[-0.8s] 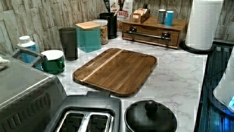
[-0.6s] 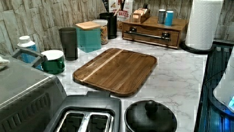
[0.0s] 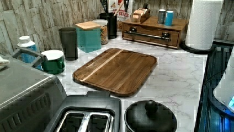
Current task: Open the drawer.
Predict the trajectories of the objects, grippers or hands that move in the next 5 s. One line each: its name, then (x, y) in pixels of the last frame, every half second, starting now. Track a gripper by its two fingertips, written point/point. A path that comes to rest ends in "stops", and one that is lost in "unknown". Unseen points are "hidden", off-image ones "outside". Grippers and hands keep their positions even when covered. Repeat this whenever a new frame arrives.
black robot gripper: (107, 13)/(126, 12) (117, 21)/(130, 18) (124, 19)/(135, 16) (133, 20)/(143, 16) (138, 24)/(146, 19) (140, 28)/(147, 22) (137, 31)/(144, 25) (140, 36)/(147, 30) (139, 40)/(147, 35) (140, 44)/(149, 38) (142, 45)/(149, 38)

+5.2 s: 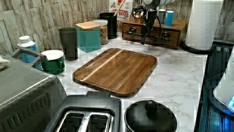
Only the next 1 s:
black robot gripper: (143, 45)/(150, 38) (139, 45)/(147, 38) (132, 46)/(143, 41)

